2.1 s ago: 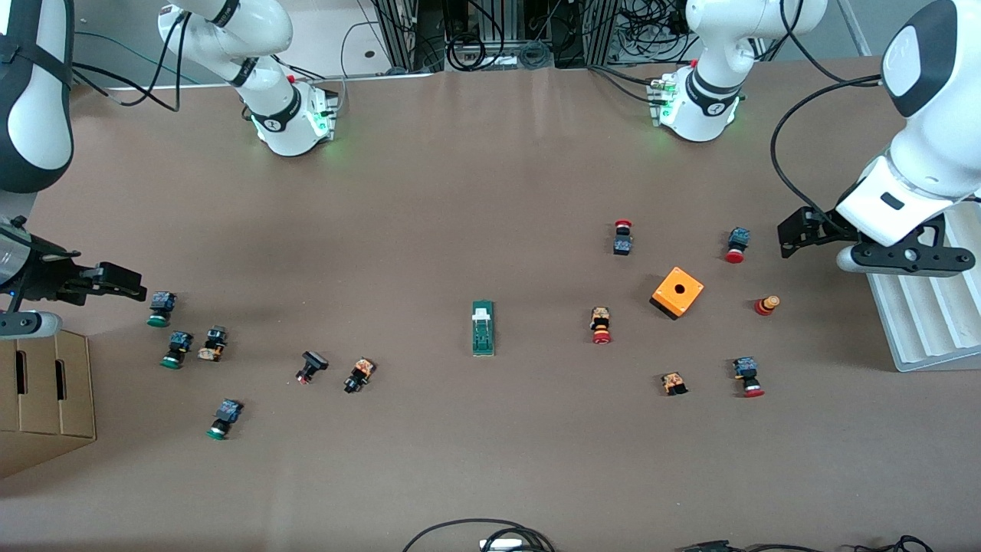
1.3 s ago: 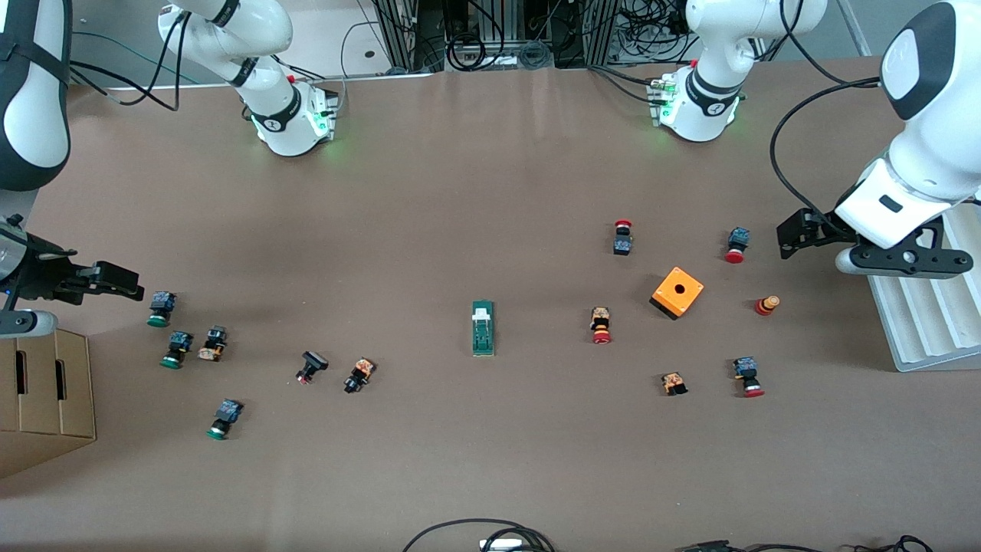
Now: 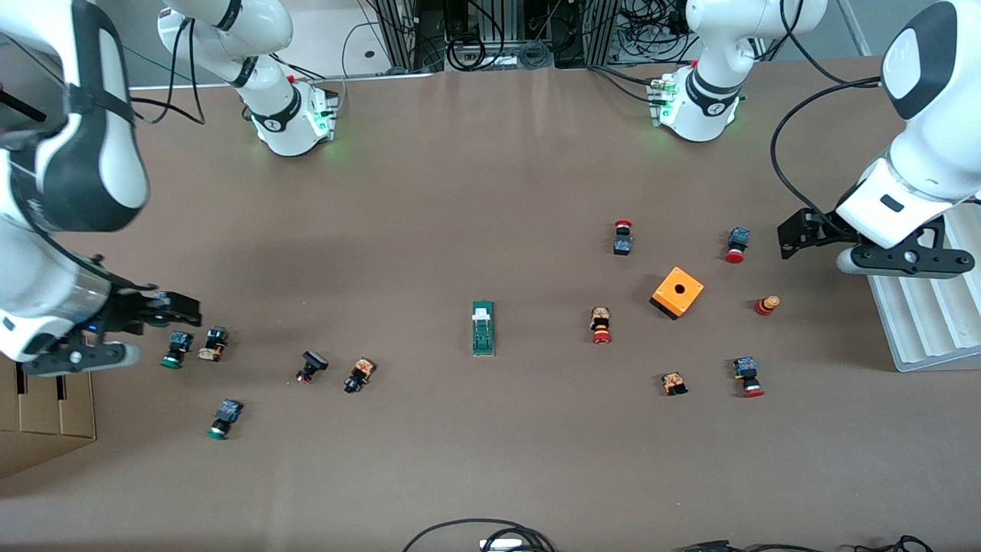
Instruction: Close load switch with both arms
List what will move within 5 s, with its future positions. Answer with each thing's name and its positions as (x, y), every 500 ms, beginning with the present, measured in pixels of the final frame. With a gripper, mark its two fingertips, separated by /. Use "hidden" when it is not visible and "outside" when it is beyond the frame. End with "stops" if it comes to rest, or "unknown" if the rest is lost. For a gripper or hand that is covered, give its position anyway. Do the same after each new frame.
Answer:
robot's left gripper: (785, 255)/(847, 258) (766, 260)/(825, 263) (672, 250)/(727, 243) (571, 228)/(623, 214) (497, 227)/(546, 214) (462, 250)/(508, 242) (457, 284)/(500, 280) (460, 293)/(499, 290) (458, 307)/(497, 305) (464, 312)/(497, 311) (466, 314)/(492, 314)
robot's right gripper: (144, 329)/(197, 322) (166, 345)/(218, 337) (193, 355)/(243, 344) (197, 372)/(246, 351) (225, 385)/(270, 355) (226, 390)/(270, 357) (240, 394)/(280, 359) (297, 404)/(334, 365) (323, 402)/(356, 364) (361, 402)/(390, 362) (394, 385)/(417, 345)

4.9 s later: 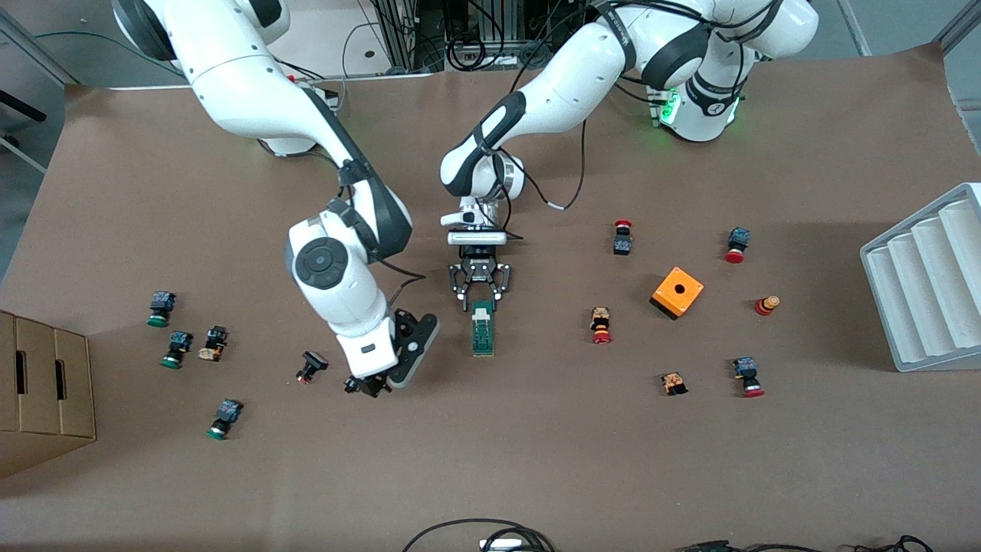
robot's right gripper: (388, 388)/(412, 349) (421, 369)/(440, 330) (439, 357)/(454, 319) (451, 349)/(463, 311) (457, 345)/(469, 309) (463, 341)/(474, 305) (466, 340)/(477, 305) (468, 343)/(480, 308) stops

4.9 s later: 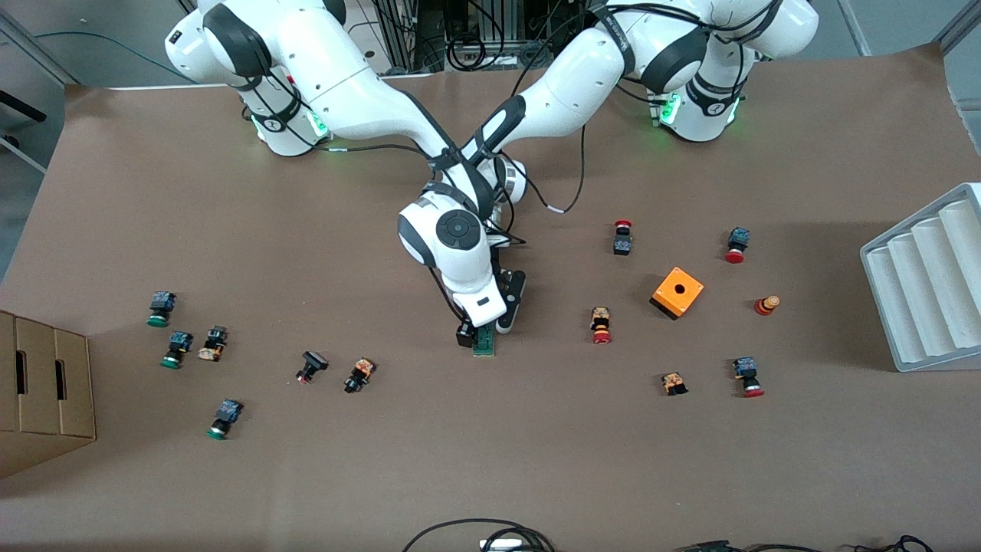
robot's right gripper: (473, 342)/(483, 312) (473, 341)/(483, 312) (474, 340)/(484, 313) (475, 347)/(485, 319) (474, 350)/(484, 323) (475, 351)/(485, 324) (475, 354)/(486, 326) (476, 357)/(487, 329) (477, 362)/(488, 335) (477, 369)/(488, 342) (479, 372)/(490, 345)

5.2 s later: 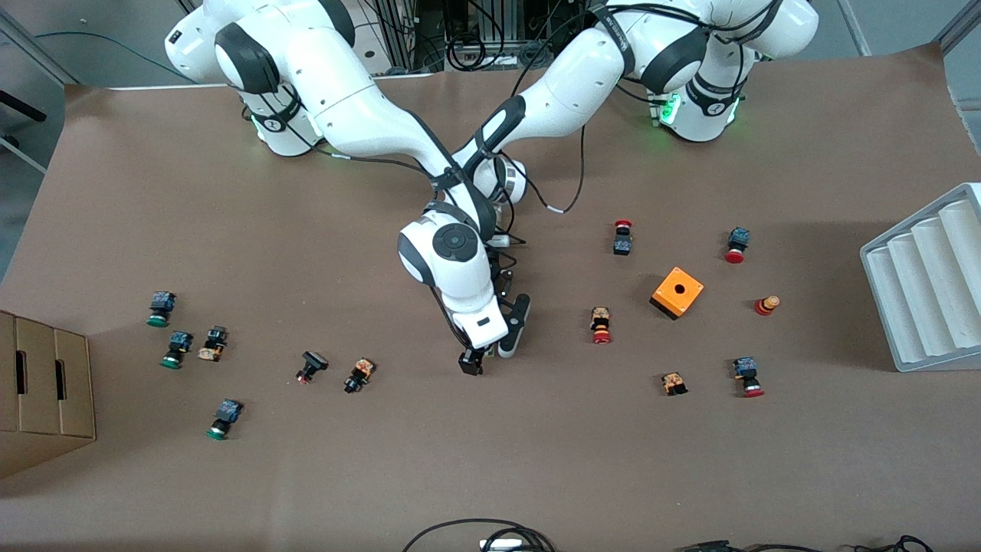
robot's right gripper: (478, 372)/(489, 345) (478, 373)/(489, 346) (479, 374)/(490, 347) (479, 374)/(490, 347) (479, 376)/(491, 347) (479, 382)/(497, 346) (458, 378)/(481, 341) (417, 378)/(449, 340) (364, 389)/(406, 353) (323, 388)/(369, 356) (252, 372)/(303, 346)

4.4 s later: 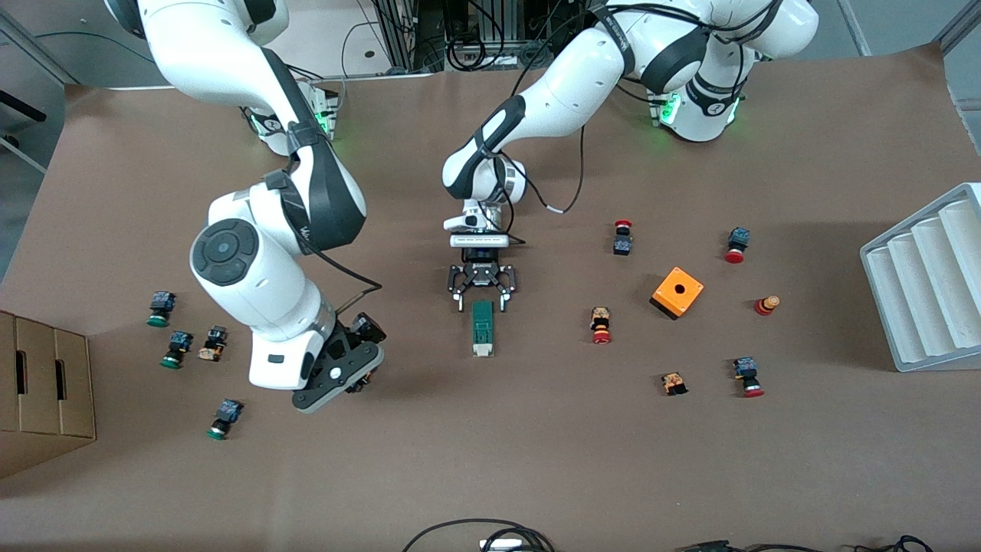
robot's left gripper: (462, 315)/(500, 315) (458, 313)/(497, 312) (455, 307)/(493, 304) (457, 299)/(496, 297) (460, 289)/(501, 290) (483, 287)/(529, 292) (526, 277)/(579, 286) (590, 295)/(649, 306) (690, 287)/(754, 297) (779, 264)/(842, 269) (805, 248)/(865, 249)
robot's right gripper: (329, 390)/(374, 357) (266, 375)/(317, 348) (198, 353)/(250, 335) (130, 341)/(183, 330) (91, 332)/(146, 324) (86, 323)/(143, 312) (91, 323)/(150, 310) (77, 318)/(136, 307) (72, 315)/(127, 306) (86, 309)/(140, 308) (79, 283)/(134, 283)

